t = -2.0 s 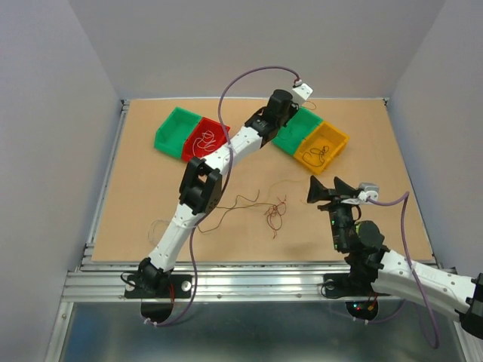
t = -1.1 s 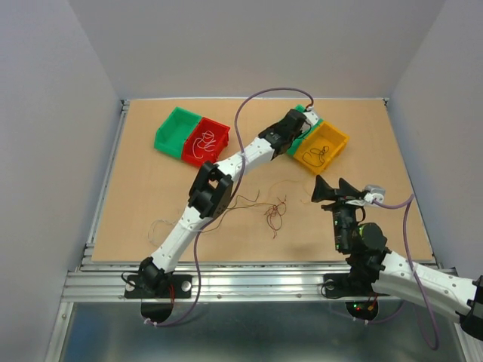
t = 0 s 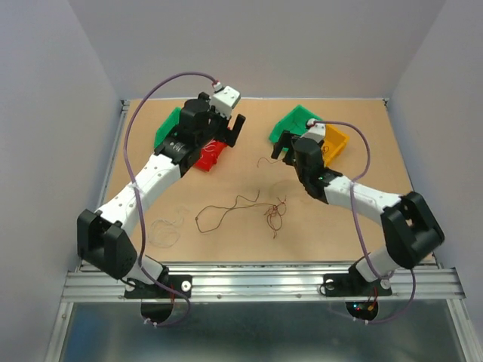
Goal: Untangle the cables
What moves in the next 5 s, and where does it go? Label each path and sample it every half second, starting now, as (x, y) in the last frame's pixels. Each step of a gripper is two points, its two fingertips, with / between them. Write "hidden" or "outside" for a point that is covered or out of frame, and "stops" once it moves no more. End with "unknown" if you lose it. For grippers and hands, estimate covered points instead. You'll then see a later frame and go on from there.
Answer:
short dark brown wire: (271, 161) (270, 161) (266, 161) (265, 159) (264, 158) (263, 157) (263, 157) (263, 157) (263, 157) (259, 155) (262, 152)
robot's left gripper: (216, 113)/(239, 127) (199, 124)/(224, 136) (198, 124)/(222, 135) (200, 125)/(224, 137) (200, 126)/(224, 137) stops
robot's right gripper: (276, 143)/(298, 148) (268, 143)/(282, 155) (269, 149)/(281, 161) (271, 153)/(280, 165) (276, 156)/(278, 160) (280, 154)/(280, 154) (278, 142)/(284, 151) (272, 146)/(278, 156) (272, 149)/(279, 159) (275, 155)/(275, 155) (278, 148)/(278, 148)

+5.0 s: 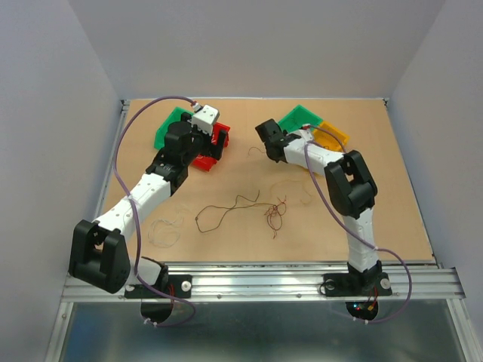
short dark brown wire: (262, 152) (281, 140) (294, 131) (298, 126) (291, 128) stops
robot's left gripper: (201, 129)/(224, 140) (201, 129)/(224, 140) (202, 131)/(224, 142) (202, 133)/(224, 144) (202, 133)/(224, 144) (202, 133)/(225, 144) (202, 133)/(225, 144) (205, 134)/(226, 146) (228, 153)/(243, 173) (239, 164)/(251, 186) (238, 164)/(250, 186)
robot's right gripper: (278, 148)/(278, 148) (294, 137)/(294, 137) (305, 132)/(305, 132) (307, 121)/(307, 121) (305, 124)/(305, 124) (305, 121)/(306, 123) (304, 106)/(312, 114) (300, 122)/(314, 128) (291, 170)/(306, 171) (308, 182)/(323, 186) (318, 180)/(336, 195)

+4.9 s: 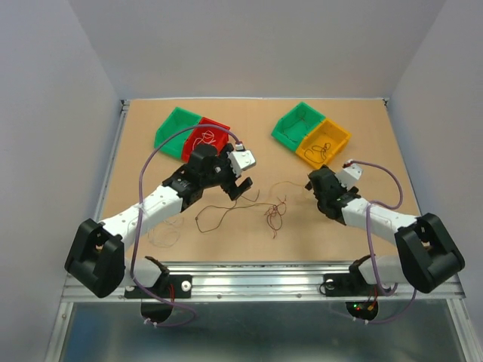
thin yellow wire: (296, 189) (296, 189) (299, 190) (310, 187) (310, 179) (309, 173) (306, 166) (304, 160) (302, 154) stops
robot's left gripper: (238, 164)/(250, 186) (238, 164)/(250, 186) (238, 164)/(250, 186) (238, 164)/(250, 186) (242, 161)/(255, 183) (277, 151)/(288, 169) (304, 165)/(314, 183) (306, 172)/(313, 183) (305, 171)/(305, 171) (302, 164)/(302, 164) (301, 162)/(305, 168)
robot's right gripper: (317, 182)/(336, 196) (322, 174)/(334, 189) (327, 169)/(335, 181) (336, 167)/(336, 167) (318, 154)/(318, 154) (311, 150)/(311, 150) (309, 146)/(309, 146) (304, 145)/(304, 145) (305, 143)/(305, 143) (309, 143)/(309, 143) (304, 144)/(304, 144)

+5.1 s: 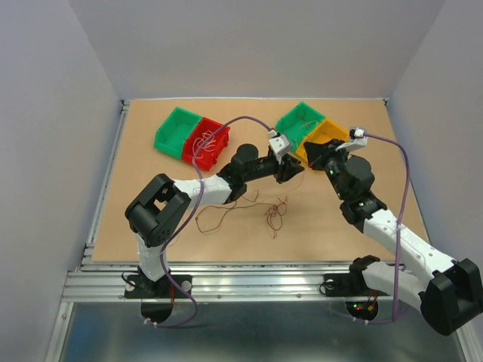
thin yellow wire: (302, 154) (291, 140) (278, 130) (263, 122) (261, 123) (258, 124) (254, 137) (247, 154) (243, 155) (240, 151) (242, 143)
robot's left gripper: (301, 162)/(305, 168) (287, 151)/(299, 169) (265, 132)/(283, 151) (259, 122)/(278, 136) (259, 115)/(276, 130) (255, 115)/(261, 120) (250, 114)/(250, 114) (242, 119)/(242, 119) (231, 127)/(231, 127) (226, 132)/(226, 132) (231, 138)/(231, 138)
robot's right gripper: (304, 142)/(304, 142) (292, 123)/(292, 123) (277, 106)/(277, 106) (265, 102)/(265, 102) (263, 101)/(263, 101) (256, 110)/(256, 110) (259, 120)/(259, 120) (272, 136)/(286, 132) (248, 182)/(260, 167) (234, 185)/(240, 175) (243, 161)/(244, 160)

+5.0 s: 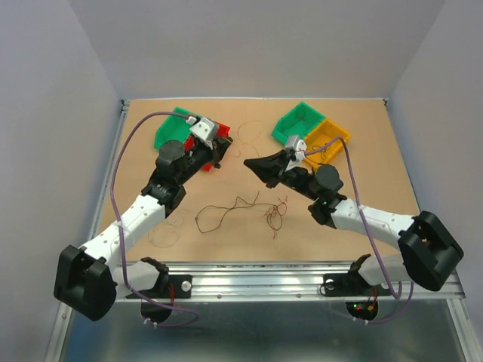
thin yellow wire: (242, 143) (240, 143) (239, 142) (242, 144) (247, 147) (252, 150) (254, 151) (254, 149) (230, 119) (174, 98) (168, 106)
robot's left gripper: (231, 138)/(231, 138) (228, 134)/(228, 134) (228, 135)/(228, 135) (228, 134)/(228, 134) (244, 150)/(245, 150) (253, 159)/(255, 162) (254, 159)/(256, 165) (257, 160)/(257, 160) (230, 135)/(230, 135) (175, 104)/(175, 104) (169, 102)/(169, 102)
robot's right gripper: (244, 161)/(244, 160) (244, 171)/(258, 156) (231, 170)/(244, 156) (239, 160)/(239, 160) (259, 141)/(259, 141) (253, 147)/(253, 147) (251, 149)/(251, 149) (249, 148)/(249, 148) (261, 160)/(277, 150) (272, 184)/(287, 174) (278, 193)/(291, 182)

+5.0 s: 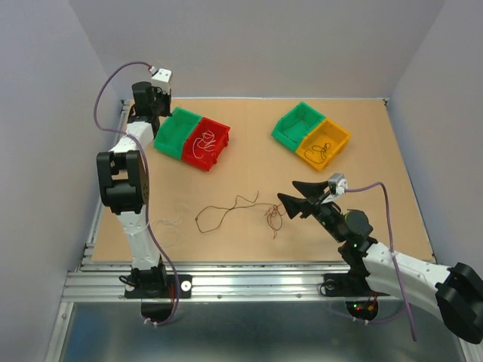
thin yellow wire: (168, 106) (168, 112) (169, 124) (177, 127) (177, 127) (178, 127) (178, 127) (178, 127) (178, 127) (178, 127) (172, 124)
robot's left gripper: (169, 102)/(169, 102) (166, 102)/(166, 102) (168, 126)/(168, 126) (175, 136)/(175, 136) (165, 137)/(176, 142) (157, 115)/(169, 122) (163, 92)/(180, 101) (178, 100)/(195, 109) (179, 103)/(193, 109) (188, 108)/(188, 108) (173, 89)/(173, 89)

